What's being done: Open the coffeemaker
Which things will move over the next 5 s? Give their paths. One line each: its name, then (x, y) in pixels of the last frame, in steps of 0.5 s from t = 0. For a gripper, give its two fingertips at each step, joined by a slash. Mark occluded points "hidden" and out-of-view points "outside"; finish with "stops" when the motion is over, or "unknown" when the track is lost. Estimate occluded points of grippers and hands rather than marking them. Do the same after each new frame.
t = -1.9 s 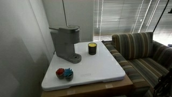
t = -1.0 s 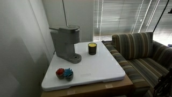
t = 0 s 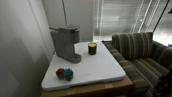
gripper: outside outside/(142, 1) outside/(139, 1) (140, 12)/(119, 10) (134, 17)/(114, 14) (124, 26)/(107, 21) (112, 33)/(98, 27) (111, 33)/(96, 27) (103, 35)/(89, 28) (89, 38)/(78, 30) (87, 36)/(80, 31)

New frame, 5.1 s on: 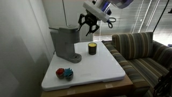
gripper: (86, 36)/(79, 31) (80, 33)/(79, 32) (78, 31)/(78, 31) (82, 33)/(82, 33) (79, 32)/(79, 32) (79, 33)/(78, 33) (78, 30)/(78, 30) (78, 22)/(78, 22) (78, 21)/(78, 21) (88, 17)/(88, 16) (91, 20)/(91, 20)

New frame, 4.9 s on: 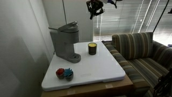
gray coffeemaker lid with handle: (69, 27) (69, 27) (69, 27) (69, 27) (69, 27) (69, 27) (68, 26) (68, 24) stops
gripper: (91, 19)/(91, 19) (85, 25)/(85, 25) (82, 30)/(82, 30) (78, 28)/(78, 28) (77, 28)/(77, 28) (77, 26)/(77, 26) (76, 24)/(76, 24) (73, 18)/(73, 18) (69, 9)/(69, 9) (70, 6)/(70, 6) (83, 3)/(83, 3)

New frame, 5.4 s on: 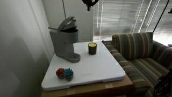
gray coffeemaker lid with handle: (67, 24) (67, 24) (67, 24) (67, 24) (67, 23) (66, 23) (66, 22) (66, 22) (66, 21) stops
gripper: (89, 10)/(89, 10) (85, 18)/(85, 18) (80, 22)/(80, 21) (75, 20)/(75, 20) (72, 18)/(72, 18) (71, 15)/(71, 15) (70, 14)/(70, 14) (68, 13)/(68, 13) (67, 11)/(67, 11) (66, 11)/(66, 11) (65, 10)/(65, 10)

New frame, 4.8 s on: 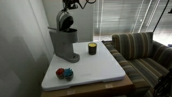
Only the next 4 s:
gripper: (65, 11)/(65, 10) (64, 10)/(64, 10) (64, 10)/(64, 10) (64, 3)/(64, 3) (67, 0)/(67, 0) outside (86, 0)/outside outside outside

